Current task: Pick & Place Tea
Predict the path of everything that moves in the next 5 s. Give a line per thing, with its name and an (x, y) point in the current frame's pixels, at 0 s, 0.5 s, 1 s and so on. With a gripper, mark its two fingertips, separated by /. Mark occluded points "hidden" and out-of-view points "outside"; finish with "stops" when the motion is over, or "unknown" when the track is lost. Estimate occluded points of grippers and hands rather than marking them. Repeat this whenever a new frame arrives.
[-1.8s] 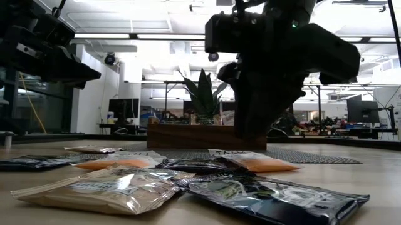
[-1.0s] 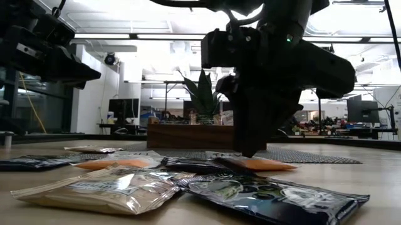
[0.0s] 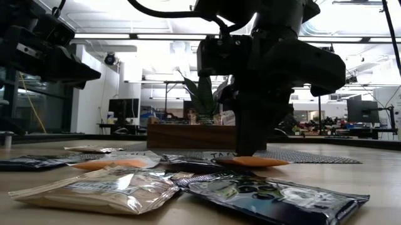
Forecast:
white and orange Tazo tea packet: (246, 159) (260, 151) (260, 120) (250, 105) (241, 95) (239, 106) (238, 118) (237, 125) stops
robot's right gripper: (243, 174)/(243, 174) (248, 137)/(248, 137) (256, 103)/(256, 103) (255, 91)/(255, 91) (243, 77)/(243, 77) (240, 91)/(240, 91) (239, 106)/(239, 106) (233, 113)/(233, 113) (237, 114)/(237, 114) stops

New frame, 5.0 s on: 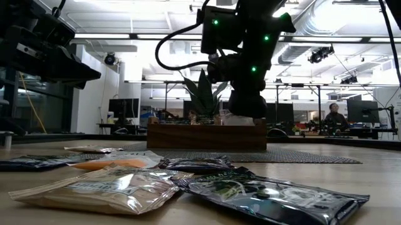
robot's right gripper: (237, 114)/(237, 114) (239, 116)/(240, 112) (241, 112)/(241, 104) (242, 116)/(242, 107) (244, 123)/(243, 112) (225, 102)/(223, 96) (186, 107)/(182, 110) (143, 116)/(145, 122) (137, 144)/(144, 144) (136, 148)/(145, 149) (142, 154)/(149, 152)

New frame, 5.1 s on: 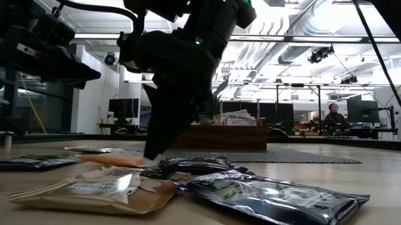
white and orange Tazo tea packet: (122, 158) (130, 151) (167, 137) (205, 123) (242, 109) (243, 118) (242, 129) (242, 129) (242, 129) (242, 129) hidden
black foil tea packet: (195, 164) (213, 166) stops
robot's right gripper: (143, 154)/(148, 153) (143, 138)/(143, 138) (189, 82)/(189, 82) (247, 82)/(247, 82) (247, 93)/(247, 93) (248, 104)/(248, 103) (247, 107)/(247, 99) (232, 107)/(231, 101) (233, 120)/(224, 121) (215, 146)/(207, 144) (218, 170)/(211, 165)

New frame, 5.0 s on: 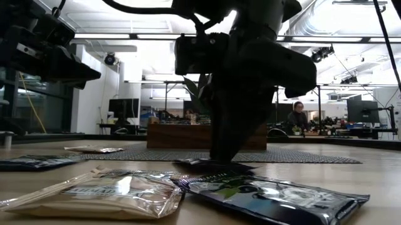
black foil tea packet: (213, 167) (207, 166) (216, 161) (187, 139) (174, 110) (173, 107) (174, 116) (174, 128) hidden hidden hidden
robot's right gripper: (218, 170)/(211, 165) (218, 173)/(214, 169) (214, 171)/(214, 171) (183, 137)/(183, 137) (175, 97)/(175, 97) (182, 89)/(182, 89) (181, 99)/(181, 99) (182, 100)/(182, 100) (178, 112)/(178, 112) (172, 124)/(176, 117) (165, 115)/(170, 105)

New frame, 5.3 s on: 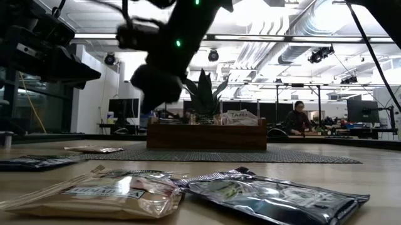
black foil tea packet: (38, 162) (38, 162) (38, 162) (38, 162) (37, 163) (36, 162) (39, 160) (38, 163) (65, 143) (106, 117) (144, 96)
robot's right gripper: (145, 109)/(150, 101) (95, 116)/(102, 116) (49, 119)/(62, 120) (64, 141)/(76, 138) (60, 143)/(73, 139) (59, 154)/(73, 150) (75, 159)/(79, 157) (72, 153)/(72, 153) (67, 108)/(67, 108) (115, 87)/(115, 87) (149, 73)/(149, 73)

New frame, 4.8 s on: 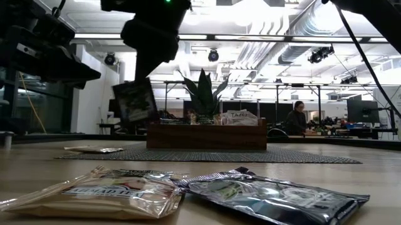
black foil tea packet: (135, 102) (156, 88) (166, 92) (168, 109) (171, 117) (172, 121) (173, 122) (173, 122) (173, 126) stops
robot's right gripper: (135, 79)/(135, 79) (162, 61)/(162, 61) (169, 66)/(169, 66) (169, 90)/(169, 90) (168, 100)/(168, 100) (160, 96)/(160, 95) (174, 89)/(174, 89) (186, 109)/(186, 109) (189, 119)/(189, 119) (190, 107)/(190, 107) (201, 111)/(201, 111)

